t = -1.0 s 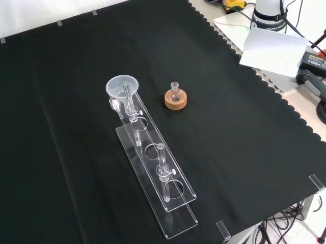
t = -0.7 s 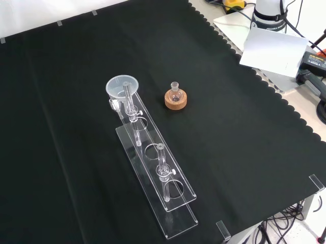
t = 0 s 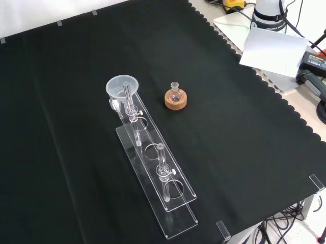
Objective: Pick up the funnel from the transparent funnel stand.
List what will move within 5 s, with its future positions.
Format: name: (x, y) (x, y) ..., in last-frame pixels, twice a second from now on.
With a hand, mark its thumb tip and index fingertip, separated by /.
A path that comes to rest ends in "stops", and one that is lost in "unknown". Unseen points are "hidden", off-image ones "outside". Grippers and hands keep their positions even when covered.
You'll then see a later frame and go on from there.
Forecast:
white five-fingered robot hand: outside outside outside outside (157, 54)/(108, 51) (157, 68)/(104, 69) (155, 80)/(102, 83) (153, 89)/(101, 96) (151, 89)/(101, 98) (148, 88)/(102, 99) (146, 89)/(104, 99)

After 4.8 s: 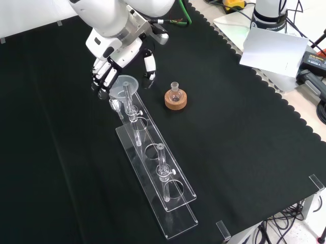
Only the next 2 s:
translucent plastic funnel: (123, 90) (124, 90) (125, 90) (130, 80) (133, 73)
white five-fingered robot hand: (146, 88)/(103, 99) (145, 90)/(105, 98) (144, 91)/(107, 98) (148, 83)/(111, 85) (151, 77)/(113, 75)

